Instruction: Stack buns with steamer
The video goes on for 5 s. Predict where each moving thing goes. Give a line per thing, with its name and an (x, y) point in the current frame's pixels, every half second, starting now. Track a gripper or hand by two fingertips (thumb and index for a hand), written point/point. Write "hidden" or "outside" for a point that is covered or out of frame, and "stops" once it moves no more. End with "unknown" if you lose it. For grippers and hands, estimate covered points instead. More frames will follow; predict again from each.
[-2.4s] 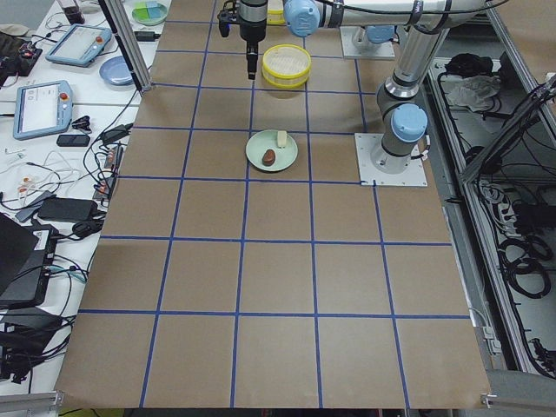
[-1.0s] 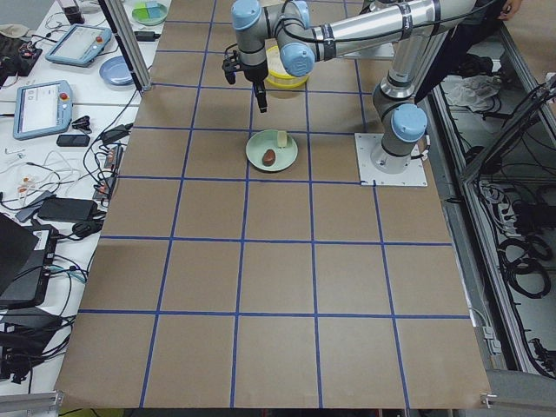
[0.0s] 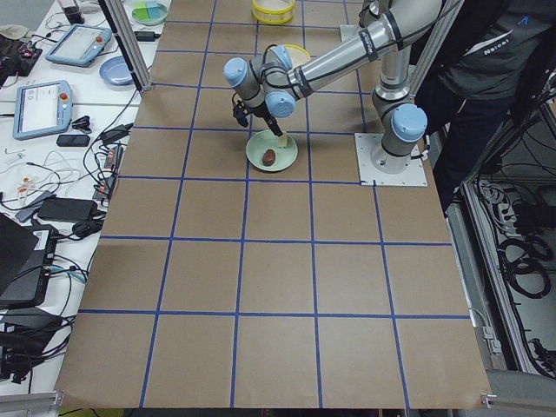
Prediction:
pale cream bun: (281, 139) (281, 139) (280, 134) (274, 120) (268, 105) (267, 78) (274, 72) (281, 68) (285, 66) stops
smartphone: hidden hidden hidden hidden hidden hidden hidden hidden hidden (523, 375) (501, 371)
hand on the left: outside outside outside outside (526, 299)/(526, 310) (517, 308)/(520, 324) outside outside outside outside (489, 374)/(500, 386)
hand on the right: outside outside outside outside (525, 269)/(519, 266) (520, 291)/(515, 295) (521, 328)/(516, 335) (523, 365)/(517, 374) (526, 380)/(521, 391) (522, 366)/(516, 372) (503, 351)/(487, 345)
robot's left gripper: (281, 135)/(273, 120) (285, 142)/(277, 127) (288, 142)/(281, 130) (286, 136)/(284, 134) (271, 116)/(270, 114) (268, 74)/(268, 73) (276, 56)/(275, 55) (285, 62)/(284, 61) (290, 63)/(287, 60) (288, 68)/(276, 56) (264, 87)/(257, 71)

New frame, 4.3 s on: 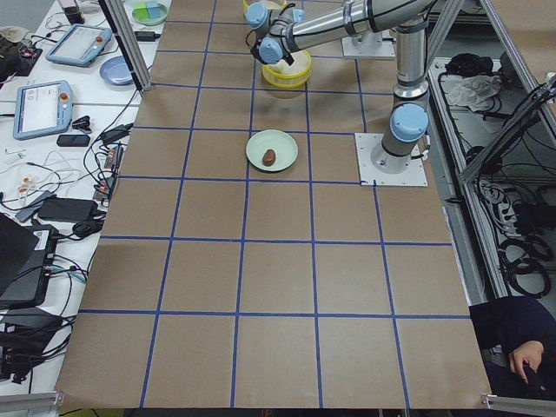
brown bun: (268, 157) (268, 157) (268, 157) (268, 157) (268, 157) (268, 157) (269, 157) (270, 155) (266, 134) (260, 106) (255, 81)
yellow steamer tray: (265, 3) (263, 3) (266, 15) (271, 28) (275, 41) (283, 48) (287, 50) (286, 52) (287, 53) stops
smartphone: (531, 376) (504, 372) (499, 370) (497, 369) stops
hand on the left: outside (489, 374)/(500, 387) (488, 375)/(499, 384) (487, 377)/(497, 382) stops
hand on the right: (529, 372)/(526, 383) (506, 353)/(492, 349) (501, 351)/(485, 345) (499, 351)/(483, 345) (497, 351)/(480, 345) (497, 351)/(480, 345) (498, 350)/(480, 345) (497, 349)/(479, 344) stops
robot's left gripper: (291, 65)/(281, 55) (271, 80)/(262, 65) (256, 105)/(253, 89) (257, 136)/(258, 119) (268, 153)/(269, 136) (267, 161)/(268, 144) (267, 163)/(269, 147) (266, 160)/(267, 153) (257, 145)/(257, 143) (251, 108)/(250, 107) (251, 85)/(250, 83)
robot's right gripper: outside outside outside (268, 8)/(268, 7) (277, 26)/(277, 25) (284, 34)/(284, 33) (287, 35)/(287, 34) (286, 36)/(286, 34) (288, 39)/(287, 29) (292, 39)/(291, 32) (286, 32)/(286, 31)

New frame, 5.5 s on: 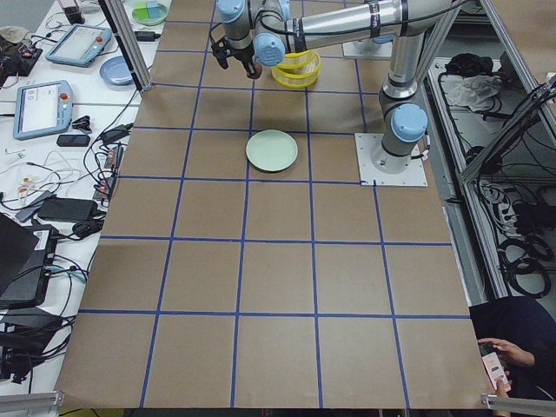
brown bun: (255, 71) (257, 67) (258, 64) (260, 59) (261, 56) stops
smartphone: (494, 367) (497, 374) (499, 381) (500, 382) (500, 381) hidden hidden hidden (512, 386) stops
hand on the left: (487, 381)/(499, 379) (488, 385)/(498, 381) (489, 388)/(498, 384) (490, 391)/(500, 386) (491, 393)/(502, 387) outside outside outside (501, 387)/(513, 394) stops
hand on the right: (493, 347)/(477, 341) outside outside outside outside outside outside outside (517, 383)/(505, 368) (511, 373)/(503, 361) (508, 368)/(502, 357)
robot's left gripper: (252, 76)/(251, 74) (254, 71)/(254, 69) (255, 69)/(255, 68) (257, 63)/(256, 62) stops
robot's right gripper: (285, 32)/(284, 31) (284, 35)/(284, 34) (285, 37)/(285, 36) (286, 39)/(285, 37) (286, 39)/(286, 38) (288, 40)/(287, 38) (288, 39)/(287, 37) (288, 38)/(287, 37) (288, 38)/(287, 37) (288, 38)/(287, 37) (292, 40)/(286, 31)

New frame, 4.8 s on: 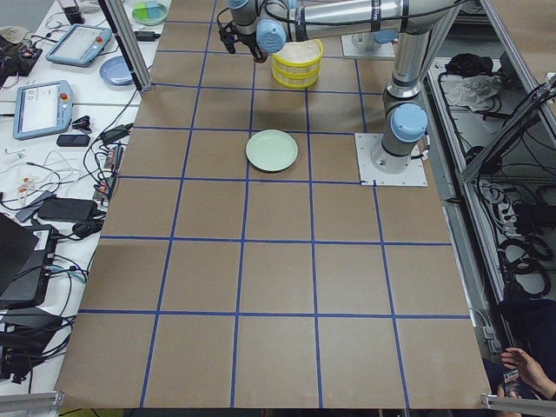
brown bun: (261, 56) (265, 50) (270, 45) (283, 51) (297, 58) stops
hand on the right: (506, 365)/(502, 354) (510, 371)/(503, 360) (514, 377)/(503, 366) (515, 378)/(504, 367) (516, 379)/(505, 367) (516, 378)/(505, 366) (517, 378)/(504, 365) outside outside outside (524, 371)/(511, 364)
robot's left gripper: (258, 60)/(257, 58) (258, 59)/(258, 57) (268, 49)/(267, 48) (283, 49)/(282, 48) (295, 53)/(293, 50) (293, 52)/(284, 37) (265, 54)/(260, 36) (249, 71)/(248, 54) (249, 82)/(251, 65) (255, 82)/(257, 65) (256, 83)/(258, 66)
robot's right gripper: (290, 40)/(286, 34) (287, 36)/(280, 24) (268, 9)/outside outside outside stops

